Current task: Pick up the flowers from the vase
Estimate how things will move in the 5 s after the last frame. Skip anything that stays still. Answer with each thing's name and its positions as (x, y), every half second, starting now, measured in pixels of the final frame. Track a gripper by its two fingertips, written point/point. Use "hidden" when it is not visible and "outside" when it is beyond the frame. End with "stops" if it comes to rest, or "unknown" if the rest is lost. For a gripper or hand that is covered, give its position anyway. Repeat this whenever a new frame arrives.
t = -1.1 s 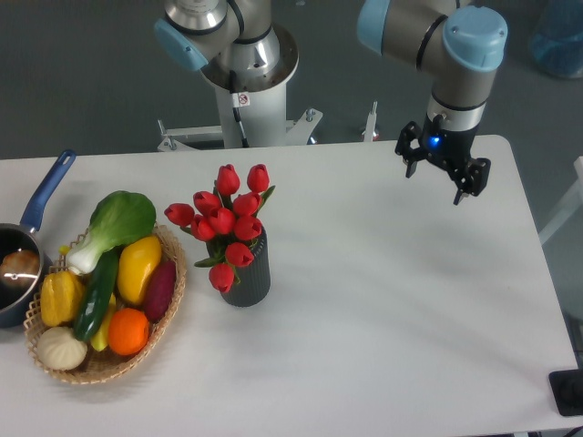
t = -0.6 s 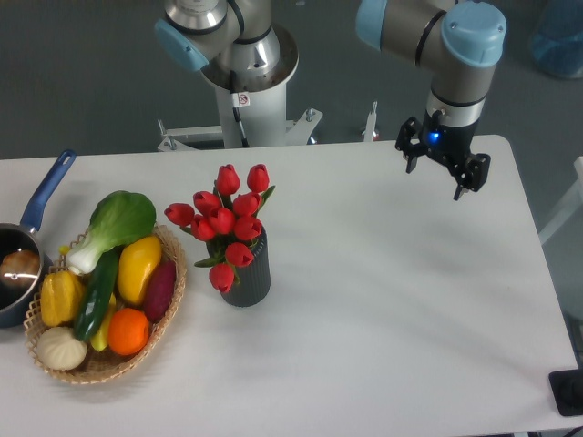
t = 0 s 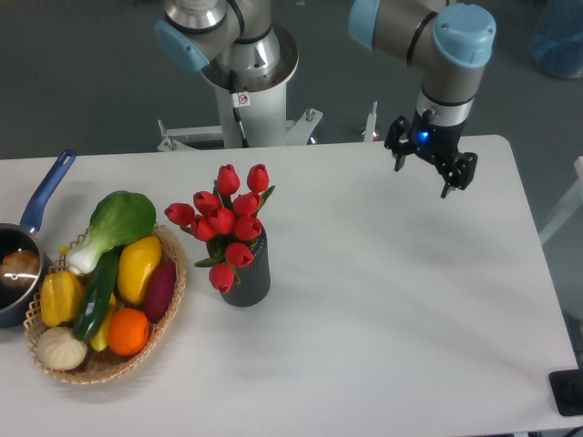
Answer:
red tulip bouquet: (227, 229) (227, 229) (227, 229) (227, 229) (226, 229) (217, 225) (210, 221) (213, 216) (218, 209) (222, 200) (220, 182)
dark gray ribbed vase: (241, 264) (241, 264) (241, 264) (241, 264) (241, 264) (238, 262) (234, 251) (235, 243) (238, 240) stops
gripper: (443, 193)/(401, 168) (398, 205)/(356, 178) (340, 224)/(303, 191) (289, 226)/(253, 191) (256, 222)/(220, 182) (243, 224)/(217, 194) (231, 211)/(231, 211) (237, 211)/(237, 211) (249, 208)/(249, 208) (248, 197)/(248, 197) (243, 181)/(243, 181)

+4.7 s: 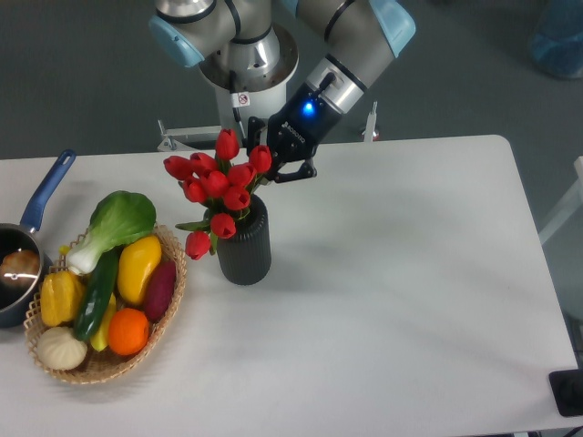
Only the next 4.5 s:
red tulip bouquet: (221, 192) (220, 178) (232, 165) (253, 153) (276, 141) (307, 130) (334, 131) (348, 156) (363, 176) (381, 184)
gripper: (247, 191)/(247, 191) (240, 175)/(240, 175) (254, 164)/(254, 164) (266, 155)/(266, 155) (283, 142)/(283, 142) (312, 128)/(312, 128) (339, 126)/(339, 126) (364, 151)/(364, 151) (394, 162)/(394, 162) (411, 160)/(411, 160)

